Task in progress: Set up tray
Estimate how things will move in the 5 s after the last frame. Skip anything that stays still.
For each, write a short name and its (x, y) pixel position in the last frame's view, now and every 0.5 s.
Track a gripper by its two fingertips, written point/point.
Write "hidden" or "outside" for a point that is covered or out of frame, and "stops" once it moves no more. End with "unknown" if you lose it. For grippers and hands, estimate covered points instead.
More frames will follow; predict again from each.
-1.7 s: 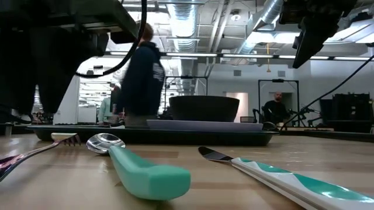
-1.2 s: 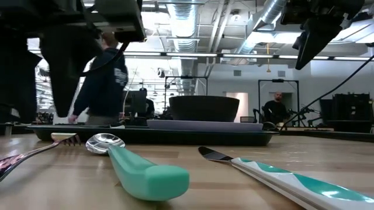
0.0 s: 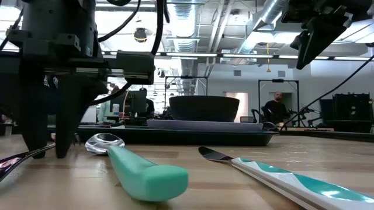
iridescent metal fork: (29, 155) (47, 132) (65, 109) (81, 95) (89, 115) (93, 127) hidden hidden hidden hidden hidden
robot's left gripper: (31, 175)/(48, 175) (47, 98)/(48, 98) (78, 46)/(78, 46) (95, 100)/(95, 100) (103, 119)/(103, 119) (100, 128)/(100, 128) (100, 128)/(101, 128) (99, 128)/(102, 127) (117, 91)/(120, 90) (132, 43)/(135, 41) (117, 68)/(127, 66)

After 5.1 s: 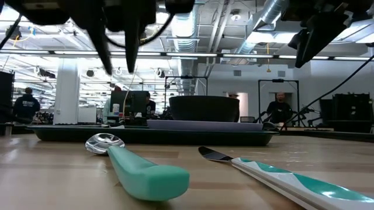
spoon with green handle: (139, 169) (139, 169) (109, 172) (75, 175) (58, 95) (98, 47) (98, 80) (103, 102) (106, 116) hidden hidden
robot's left gripper: (114, 75)/(130, 73) (108, 126)/(150, 122) (85, 165)/(129, 162) (93, 182)/(103, 182) (99, 124)/(104, 124) (101, 52)/(103, 52) (104, 77)/(106, 77) (113, 116)/(115, 116) (113, 121)/(114, 120) (111, 133)/(114, 133) (107, 127)/(117, 128)
robot's right gripper: (304, 62)/(298, 67) (304, 62)/(298, 67) (304, 62)/(297, 66) (304, 62)/(297, 66) (305, 62)/(297, 66) (305, 62)/(297, 66) (309, 64)/(301, 68) (315, 74)/(310, 77) stops

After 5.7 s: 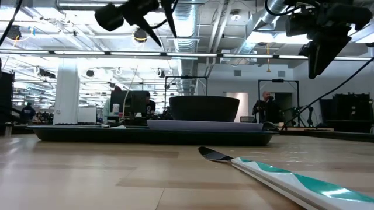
knife with teal and white handle: (289, 182) (289, 182) (289, 182) (289, 182) (289, 182) (297, 182) (294, 183) (272, 184) (179, 142) (147, 37) (134, 50)
robot's left gripper: (164, 46)/(176, 39) (212, 60)/(226, 50) (229, 39)/(252, 27) (264, 105)/(299, 94) (216, 126)/(249, 119) (235, 138)/(266, 130) (241, 176)/(278, 169) (222, 187)/(239, 185) (198, 156)/(199, 156) (151, 43)/(151, 43) (119, 56)/(119, 56)
robot's right gripper: (317, 74)/(312, 78) (317, 74)/(312, 78) (318, 73)/(312, 77) (315, 73)/(309, 77) (315, 73)/(309, 77) (315, 73)/(309, 77) (315, 73)/(309, 77) (314, 73)/(309, 76) (311, 72)/(306, 76) stops

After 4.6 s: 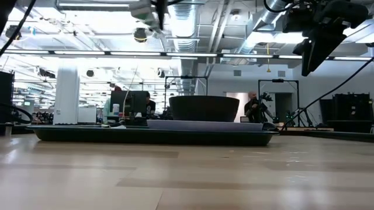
knife with teal and white handle: (145, 13) (131, 59) (118, 105) (119, 117) (119, 123) hidden hidden hidden hidden hidden hidden
robot's left gripper: (156, 33)/(156, 33) (115, 63)/(115, 63) (123, 109)/(123, 109) (126, 117)/(126, 117) (126, 122)/(126, 122) (125, 132)/(127, 132) (123, 132)/(126, 132) (129, 128)/(136, 127) (146, 103)/(152, 102) (162, 75)/(168, 74) (163, 72)/(169, 71)
robot's right gripper: (310, 71)/(305, 75) (310, 71)/(305, 75) (309, 71)/(305, 75) (313, 71)/(311, 76) (307, 69)/(305, 74) (307, 69)/(305, 74) (305, 71)/(303, 75) (302, 69)/(299, 74) (295, 29)/(289, 39) (307, 5)/(298, 16) (296, 35)/(290, 42)

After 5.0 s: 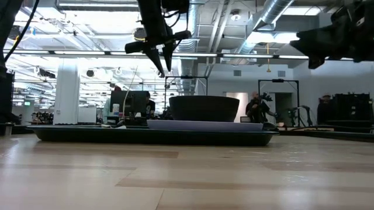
robot's left gripper: (163, 72)/(169, 71) (166, 70)/(171, 69) (184, 35)/(188, 31) (143, 21)/(143, 15) (104, 18)/(101, 11) (100, 27)/(96, 21) (98, 44)/(94, 39) (97, 50)/(93, 46) stops
robot's right gripper: (296, 35)/(290, 42) (291, 66)/(286, 71) (291, 69)/(286, 74) stops

